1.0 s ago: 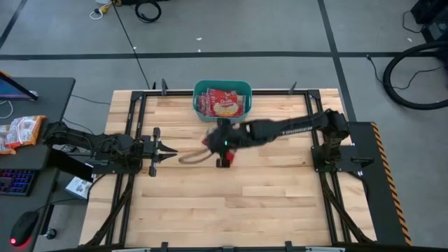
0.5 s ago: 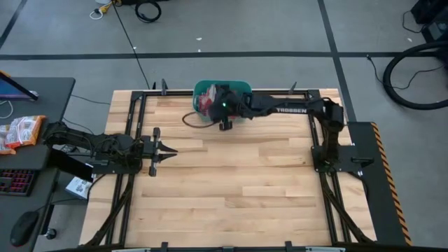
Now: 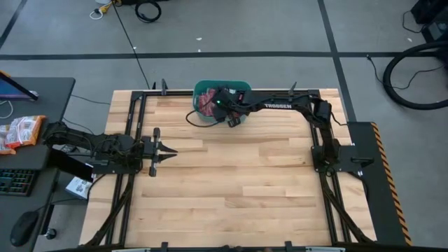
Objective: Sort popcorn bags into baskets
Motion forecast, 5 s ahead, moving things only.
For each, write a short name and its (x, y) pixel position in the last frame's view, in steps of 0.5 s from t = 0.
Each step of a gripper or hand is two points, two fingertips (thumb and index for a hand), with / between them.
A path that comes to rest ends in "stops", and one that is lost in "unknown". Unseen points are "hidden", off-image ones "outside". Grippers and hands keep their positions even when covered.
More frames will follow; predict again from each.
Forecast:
robot's left gripper: (179, 152)/(178, 155) (179, 152)/(178, 155) (179, 152)/(178, 154) (169, 150)/(169, 152) (172, 154)/(172, 157) stops
robot's right gripper: (222, 107)/(222, 106) (225, 112)/(223, 106) (222, 115)/(223, 106) (234, 127)/(237, 119) (251, 135)/(254, 128) (269, 132)/(271, 126) (277, 127)/(280, 122) stops

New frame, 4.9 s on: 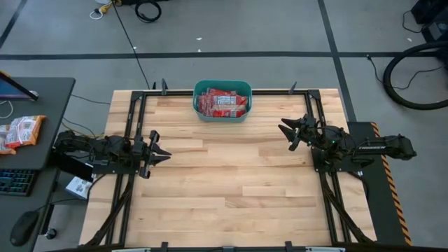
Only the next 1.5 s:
human hand: outside (0, 232)/(9, 216) (1, 234)/(16, 216) (2, 236)/(21, 215)

